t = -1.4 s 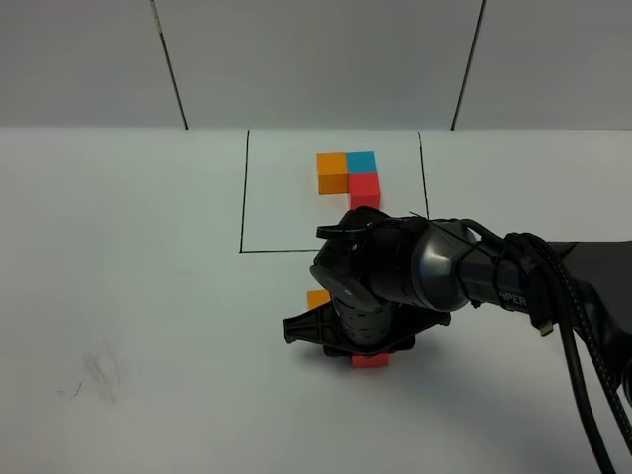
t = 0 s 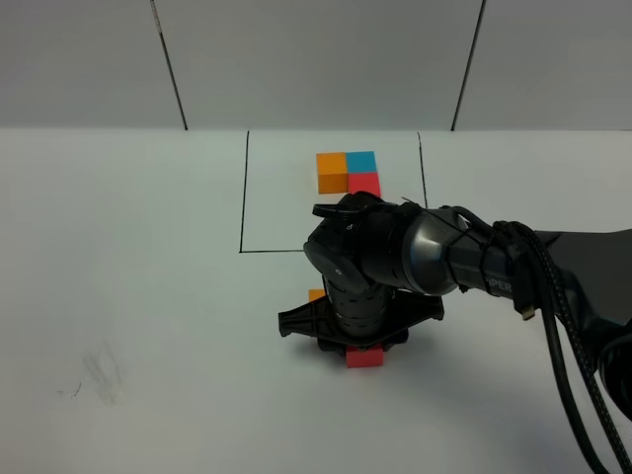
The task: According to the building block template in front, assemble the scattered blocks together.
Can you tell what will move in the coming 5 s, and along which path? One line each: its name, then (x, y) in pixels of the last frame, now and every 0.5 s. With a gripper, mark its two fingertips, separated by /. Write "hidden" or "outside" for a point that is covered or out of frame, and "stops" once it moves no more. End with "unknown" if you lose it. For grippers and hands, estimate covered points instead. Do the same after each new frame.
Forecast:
black robot gripper: (344, 351)/(383, 348) (344, 351)/(383, 348) (344, 351)/(384, 348) (339, 355)/(392, 350) (328, 350)/(405, 340) (343, 307)/(440, 291) (470, 141)/(562, 120) (541, 47)/(630, 25) outside outside outside

